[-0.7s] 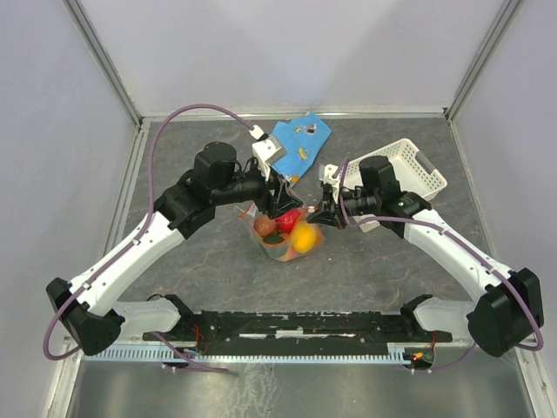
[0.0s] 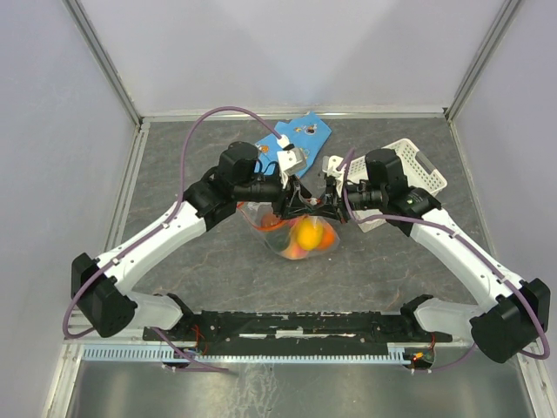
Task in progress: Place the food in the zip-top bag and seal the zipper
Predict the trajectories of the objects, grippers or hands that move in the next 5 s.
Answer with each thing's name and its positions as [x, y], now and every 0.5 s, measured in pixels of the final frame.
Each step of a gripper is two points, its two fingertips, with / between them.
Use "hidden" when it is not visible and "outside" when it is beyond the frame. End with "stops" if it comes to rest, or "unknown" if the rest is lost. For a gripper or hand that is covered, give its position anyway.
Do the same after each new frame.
clear zip-top bag of fruit: [292, 229] [293, 228] [294, 227] [295, 227] [295, 224] [293, 216] [288, 209] [288, 200] [297, 215] stops
robot's left gripper: [312, 197]/[316, 210] [319, 207]/[319, 208] [310, 205]/[310, 206] [291, 203]/[291, 204] [269, 208]/[269, 209] [252, 208]/[252, 208] [239, 199]/[239, 199] [244, 197]/[245, 197] [253, 221]/[258, 225] [220, 195]/[244, 200] [159, 204]/[189, 199]
robot's right gripper: [309, 212]/[309, 212] [310, 214]/[310, 214] [314, 209]/[314, 209] [322, 205]/[322, 205] [328, 202]/[328, 202] [336, 188]/[336, 188] [329, 181]/[329, 181] [325, 175]/[325, 175] [334, 209]/[340, 204] [364, 204]/[394, 191] [429, 217]/[469, 223]

